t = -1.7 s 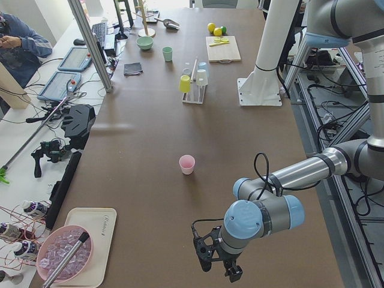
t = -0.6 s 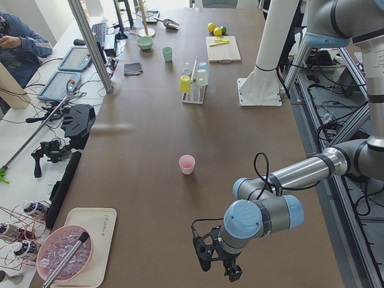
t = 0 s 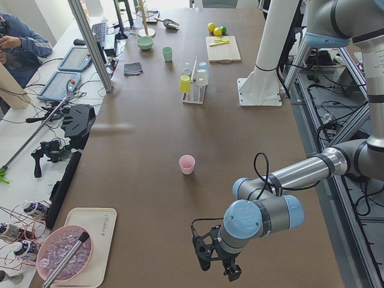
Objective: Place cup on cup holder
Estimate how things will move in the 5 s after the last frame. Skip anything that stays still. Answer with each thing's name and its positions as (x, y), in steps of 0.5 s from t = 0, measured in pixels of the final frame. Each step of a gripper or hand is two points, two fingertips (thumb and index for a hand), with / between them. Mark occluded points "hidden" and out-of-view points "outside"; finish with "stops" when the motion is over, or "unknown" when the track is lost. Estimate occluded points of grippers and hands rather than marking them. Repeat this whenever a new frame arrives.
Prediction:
robot's left gripper: (226, 273)/(215, 246) (226, 273)/(216, 246) (226, 273)/(215, 246) (221, 265)/(212, 239) (201, 245)/(198, 220) (183, 226)/(185, 203) (170, 209)/(173, 188) (167, 196)/(172, 177) (158, 189)/(166, 172) (161, 172)/(169, 158) (169, 162)/(179, 151)
robot's right gripper: (193, 6)/(193, 0) (193, 6)/(193, 0) (193, 6)/(193, 0) (192, 5)/outside (192, 4)/outside (192, 4)/outside (191, 4)/outside (185, 9)/(183, 4) (181, 23)/(178, 18) (171, 33)/(168, 28) (158, 39)/(157, 34)

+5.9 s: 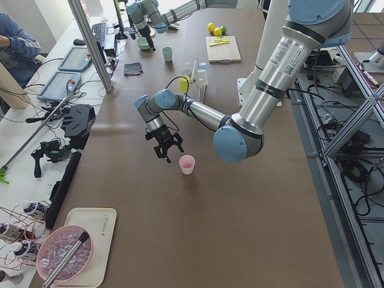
pink cup: (187, 164) (187, 164) (188, 165) (188, 165) (189, 163) (189, 157) (189, 143) (189, 118) (190, 96) (198, 85) (204, 76)
green cup: (167, 54) (167, 54) (167, 54) (167, 54) (167, 54) (167, 54) (167, 53) (165, 51) (163, 49) (156, 46) (152, 43)
person's hand: (1, 37)/(0, 41) (1, 37)/(0, 41) (1, 37)/(0, 41) (1, 37)/(0, 41) (1, 37)/(0, 41) (1, 37)/(0, 41) (1, 37)/(0, 41) (1, 36)/(0, 41) (1, 37)/(0, 41) (1, 43)/(0, 48) (2, 49)/(1, 55)
robot's left gripper: (172, 163)/(184, 153) (175, 163)/(188, 155) (177, 164)/(191, 157) (181, 168)/(195, 160) (183, 171)/(195, 165) (181, 166)/(192, 161) (187, 147)/(196, 141) (188, 125)/(194, 118) (187, 100)/(194, 93) (193, 84)/(200, 77) (203, 84)/(209, 77)
robot's right gripper: (157, 56)/(154, 50) (163, 62)/(161, 56) (165, 62)/(162, 56) (165, 60)/(161, 54) (166, 61)/(163, 54) (168, 62)/(165, 56) (169, 63)/(167, 57) (170, 63)/(169, 58) (165, 57)/(164, 53) (153, 53)/(151, 49) (151, 53)/(148, 49)

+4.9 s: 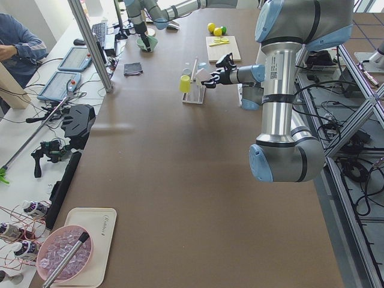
pink cup: (204, 77) (204, 73) (204, 70) (203, 69) (200, 69) (197, 69) (197, 74) (198, 79) (199, 85) hidden hidden
green cup: (151, 44) (156, 41) (161, 39) (168, 40) (176, 47) (184, 53) (187, 57) (187, 59) (187, 61) hidden hidden
person's hand: (1, 47)/(0, 53) (7, 56)/(5, 62) (12, 66)/(11, 71) (15, 71)/(14, 75) stops
robot's left gripper: (201, 83)/(207, 76) (204, 83)/(210, 77) (203, 77)/(207, 71) (198, 74)/(203, 68) (195, 74)/(200, 69) (194, 76)/(198, 70) (194, 77)/(198, 71) (194, 78)/(198, 72) (194, 80)/(199, 72) (193, 75)/(198, 67) (175, 68)/(183, 59)
robot's right gripper: (149, 53)/(147, 50) (153, 48)/(149, 45) (156, 42)/(151, 40) (168, 43)/(161, 41) (179, 50)/(171, 48) (186, 54)/(178, 53) (186, 62)/(177, 61) (186, 64)/(177, 62) (187, 62)/(179, 61) stops

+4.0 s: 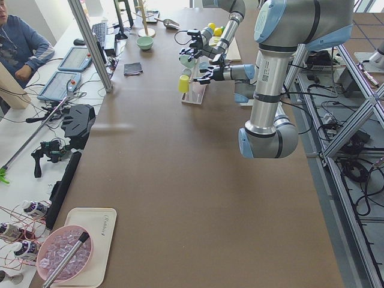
person's hand: (17, 71)/(16, 76) (17, 71)/(16, 76) (17, 71)/(16, 76) (17, 71)/(16, 76) (17, 71)/(16, 76) (17, 71)/(15, 76) (16, 71)/(14, 76) (14, 70)/(12, 74) (10, 65)/(8, 70) (7, 51)/(4, 57) (4, 37)/(1, 42)
robot's left gripper: (194, 80)/(199, 72) (192, 74)/(198, 66) (172, 69)/(181, 61) (152, 102)/(159, 91) (144, 151)/(145, 135) (149, 192)/(149, 172) (168, 202)/(166, 181) (175, 207)/(176, 185) (175, 210)/(180, 189) (176, 213)/(181, 192) (178, 214)/(183, 192)
robot's right gripper: (187, 62)/(179, 61) (189, 62)/(181, 61) (190, 61)/(182, 60) (193, 58)/(181, 57) (190, 56)/(178, 54) (173, 46)/(163, 42) (168, 50)/(161, 44) (166, 41)/(163, 33) (173, 32)/(173, 24) (185, 29)/(187, 22) (190, 19)/(193, 14)

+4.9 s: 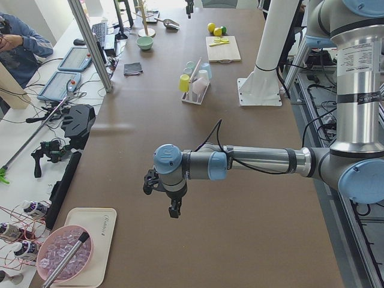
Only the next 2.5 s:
robot's left gripper: (178, 214)/(183, 192) (177, 214)/(182, 192) (179, 215)/(183, 194) (180, 215)/(184, 193) (182, 218)/(186, 196) (186, 222)/(189, 199)
robot's right gripper: (189, 21)/(191, 16) (194, 8)/(196, 3) stops

